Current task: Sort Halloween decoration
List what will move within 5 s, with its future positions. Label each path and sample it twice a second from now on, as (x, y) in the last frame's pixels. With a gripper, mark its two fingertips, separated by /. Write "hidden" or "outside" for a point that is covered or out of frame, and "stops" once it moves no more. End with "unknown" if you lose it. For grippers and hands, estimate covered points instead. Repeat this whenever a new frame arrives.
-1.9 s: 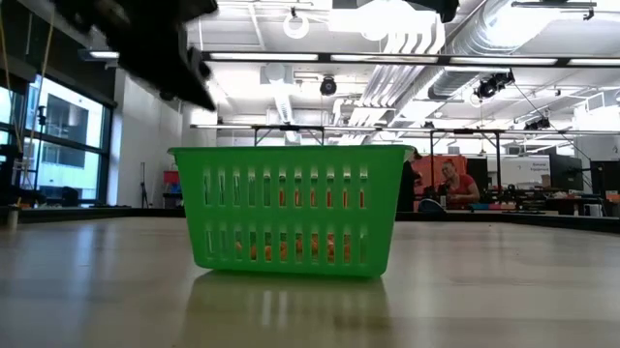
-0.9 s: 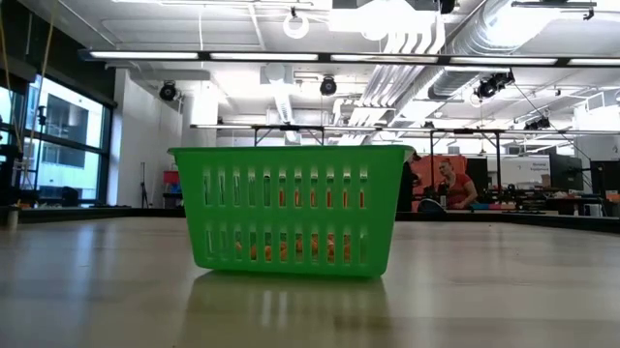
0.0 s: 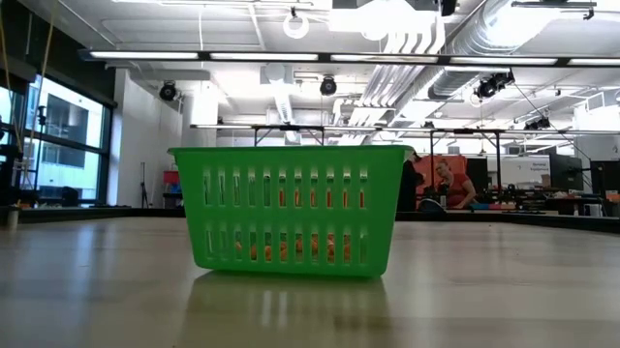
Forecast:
robot's right gripper: outside outside outside outside (468, 35)/(468, 35) (464, 82)/(464, 82) (480, 151)/(480, 151) (479, 142)/(479, 142) (483, 88)/(483, 88) stops

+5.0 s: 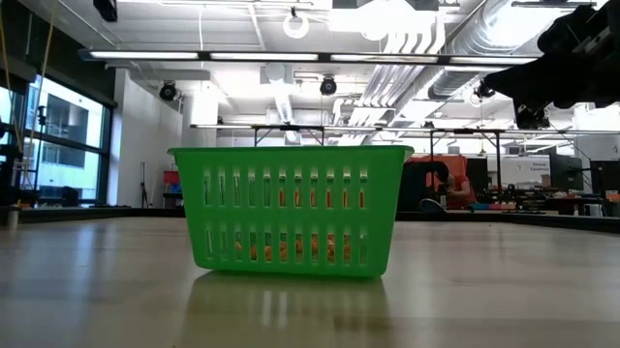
robot's left gripper: outside outside outside (151, 13)/(151, 13) (152, 79)/(152, 79) (153, 90)/(153, 90) stops

